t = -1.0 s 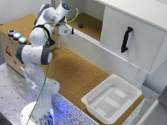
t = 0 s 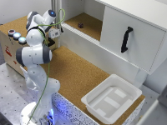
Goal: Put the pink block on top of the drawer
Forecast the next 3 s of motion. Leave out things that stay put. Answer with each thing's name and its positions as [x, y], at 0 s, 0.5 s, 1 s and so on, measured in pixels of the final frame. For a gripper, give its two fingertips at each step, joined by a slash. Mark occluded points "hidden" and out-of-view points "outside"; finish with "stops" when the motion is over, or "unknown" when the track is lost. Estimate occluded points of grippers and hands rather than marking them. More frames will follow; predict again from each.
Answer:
gripper: [41, 30]/[38, 31] [38, 32]/[35, 33] [38, 32]/[33, 34] [37, 28]/[30, 32] [38, 27]/[31, 32] [41, 27]/[34, 31] [41, 26]/[34, 30]

